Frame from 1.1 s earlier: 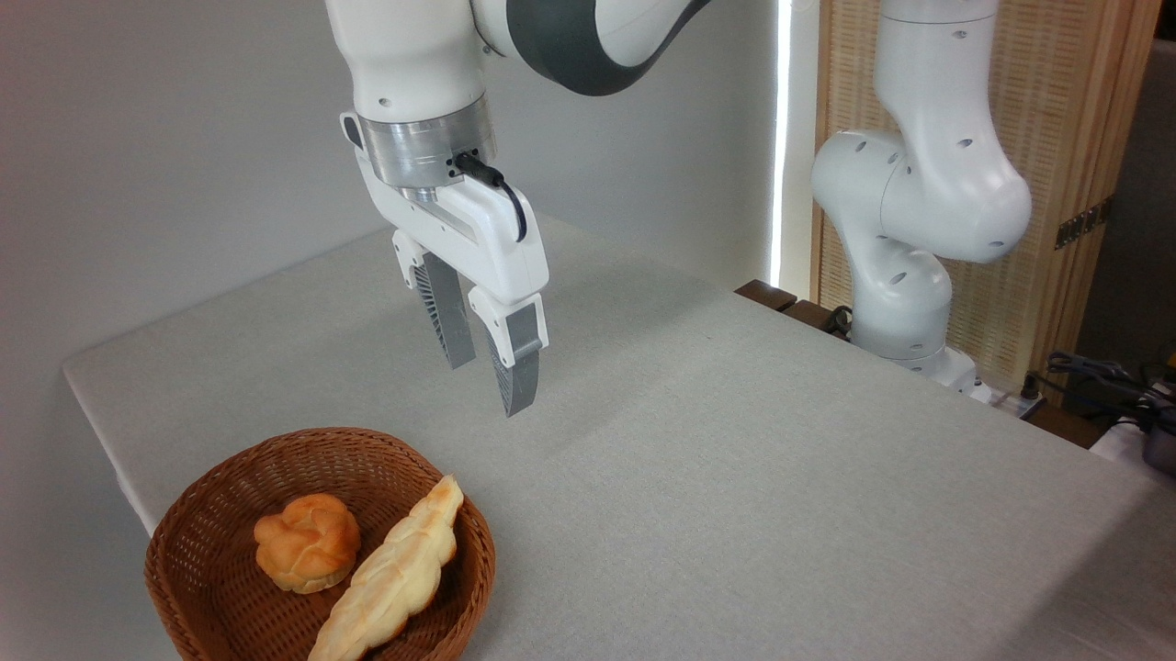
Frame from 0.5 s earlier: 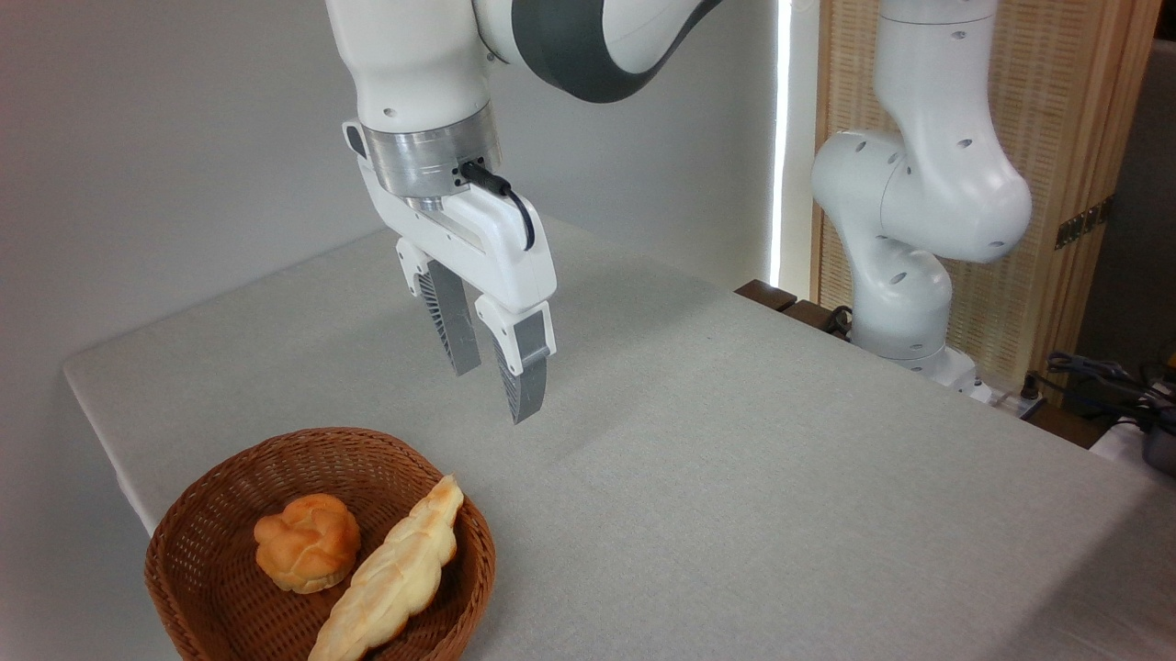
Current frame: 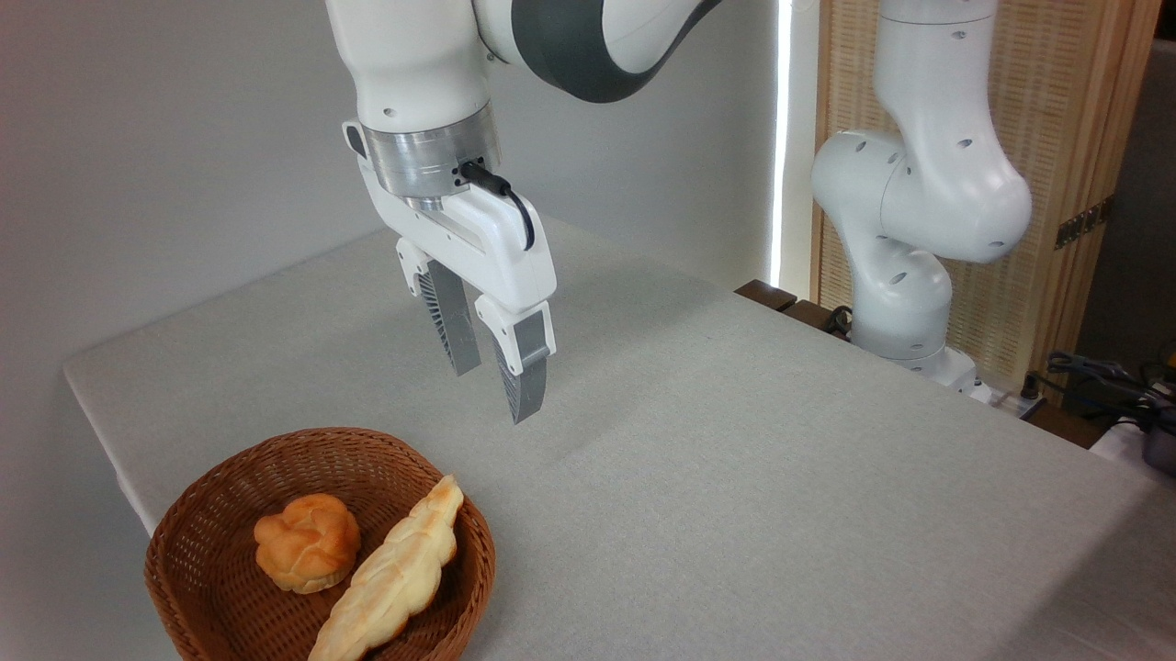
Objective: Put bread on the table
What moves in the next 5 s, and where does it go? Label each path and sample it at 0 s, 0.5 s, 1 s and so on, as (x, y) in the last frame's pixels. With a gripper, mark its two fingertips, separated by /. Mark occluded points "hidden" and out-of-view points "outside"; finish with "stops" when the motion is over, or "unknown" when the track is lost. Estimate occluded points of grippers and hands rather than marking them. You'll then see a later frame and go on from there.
round golden-brown bread roll: (307, 542) (307, 542) (307, 542) (307, 542) (305, 542) (303, 541) (302, 540) (302, 524) (351, 465) (428, 425) (449, 435)
robot gripper: (467, 369)/(526, 415) (424, 382)/(480, 433) (322, 441)/(366, 499) (286, 473)/(318, 532) (288, 495)/(309, 553) (297, 504)/(310, 555) (299, 514)/(309, 553) (300, 496)/(311, 532) (342, 438)/(367, 470) (419, 396)/(449, 422) (449, 386)/(485, 414)

